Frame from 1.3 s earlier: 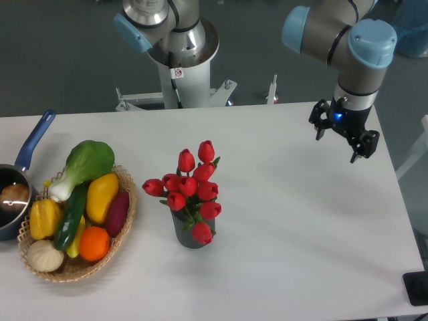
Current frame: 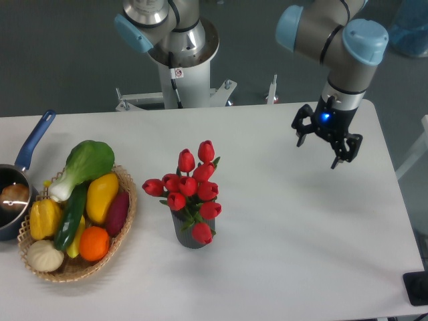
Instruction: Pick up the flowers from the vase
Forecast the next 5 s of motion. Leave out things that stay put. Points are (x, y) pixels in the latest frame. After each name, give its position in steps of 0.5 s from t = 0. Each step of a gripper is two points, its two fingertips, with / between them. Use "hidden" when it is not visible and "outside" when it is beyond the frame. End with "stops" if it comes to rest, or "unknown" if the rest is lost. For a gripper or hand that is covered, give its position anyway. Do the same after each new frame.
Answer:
red tulip bouquet: (189, 192) (189, 192) (189, 192) (189, 192) (189, 192) (189, 192) (190, 191) (190, 190) (190, 175) (195, 156) (219, 132)
wicker basket of vegetables and fruit: (77, 217) (77, 217) (77, 217) (77, 217) (77, 217) (77, 217) (76, 219) (74, 222) (68, 244) (62, 265) (61, 271)
gripper: (333, 165)/(301, 145) (297, 182)/(266, 159) (258, 195)/(227, 169) (227, 202)/(199, 173) (219, 203)/(190, 173) (212, 203)/(191, 181) (201, 196)/(197, 192) (203, 193)/(200, 189) (201, 179)/(198, 176) (205, 160)/(202, 159) (221, 146)/(219, 144)

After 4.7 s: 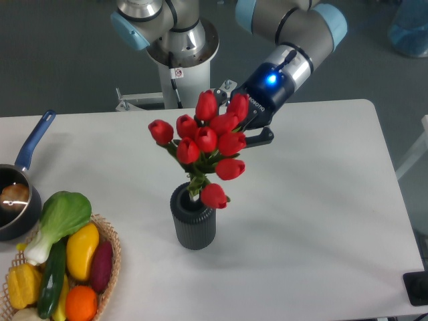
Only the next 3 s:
red tulip bouquet: (203, 146) (231, 121) (245, 108) (300, 100) (297, 125) (293, 150) (290, 169)
wicker basket of vegetables and fruit: (61, 270) (61, 272) (61, 272) (58, 274) (52, 272) (47, 270) (42, 268)
gripper: (211, 155)/(209, 153) (234, 133)/(231, 131) (243, 122)/(240, 119) (298, 111)/(294, 109) (307, 133)/(304, 132) (302, 149)/(300, 149) (305, 159)/(303, 158)

